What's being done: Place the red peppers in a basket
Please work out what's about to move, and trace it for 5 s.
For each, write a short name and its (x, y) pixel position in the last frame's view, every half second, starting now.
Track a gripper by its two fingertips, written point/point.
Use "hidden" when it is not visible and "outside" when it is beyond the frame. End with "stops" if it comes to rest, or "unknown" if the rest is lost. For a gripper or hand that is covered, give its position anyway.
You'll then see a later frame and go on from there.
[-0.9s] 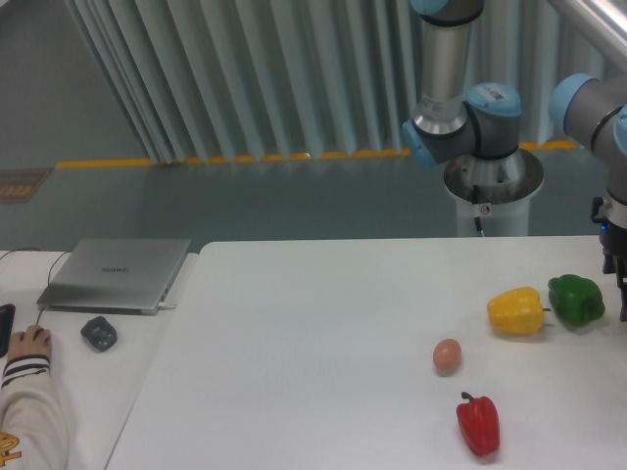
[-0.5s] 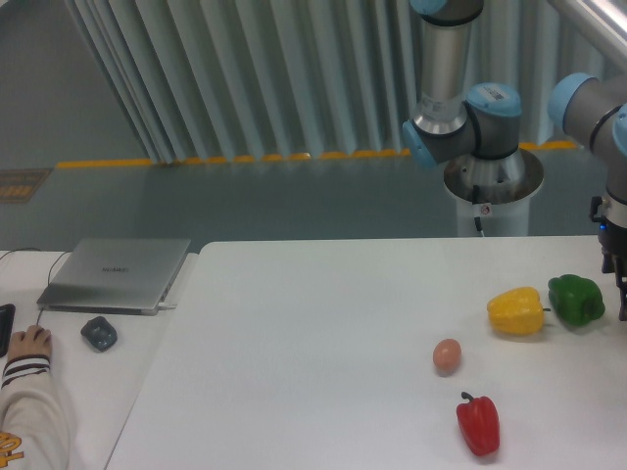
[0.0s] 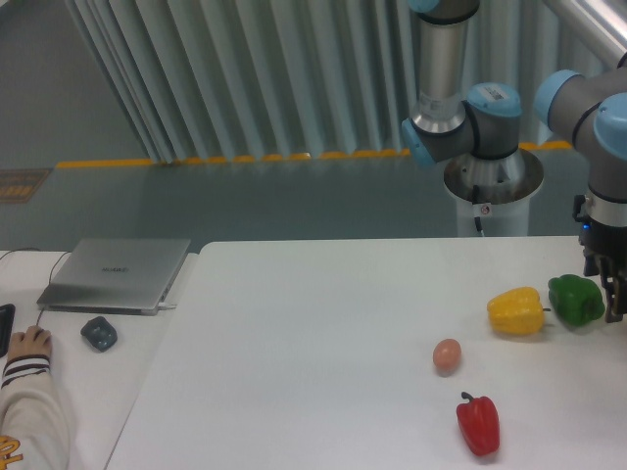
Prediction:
red bell pepper: (478, 425) (478, 425) (478, 425) (478, 425) (478, 425) (478, 425) (478, 425) (478, 425) (478, 425) (480, 423) (517, 392)
gripper: (611, 317)/(588, 275) (596, 339)/(560, 302) (552, 368)/(501, 340) (542, 386)/(485, 366) (498, 394)/(446, 375) (502, 407)/(447, 392) (503, 416)/(449, 402) (508, 420)/(454, 408) (506, 423)/(452, 410) (499, 422)/(468, 415) (529, 391)/(494, 385)

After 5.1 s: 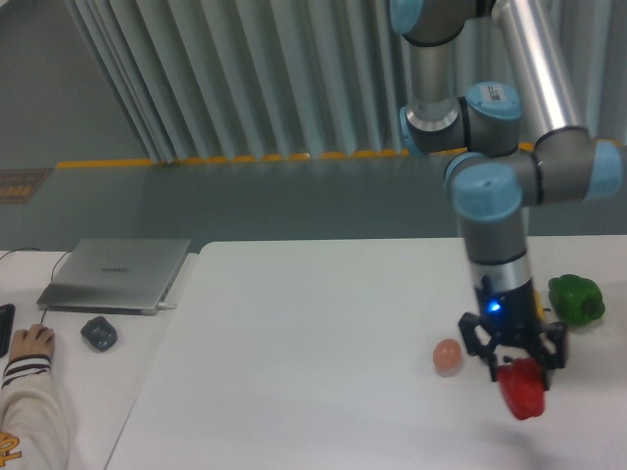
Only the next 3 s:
red bell pepper: (521, 388) (611, 351) hidden hidden hidden hidden hidden
gripper: (538, 385)/(502, 379) outside/(602, 341) outside outside outside outside outside/(616, 290)

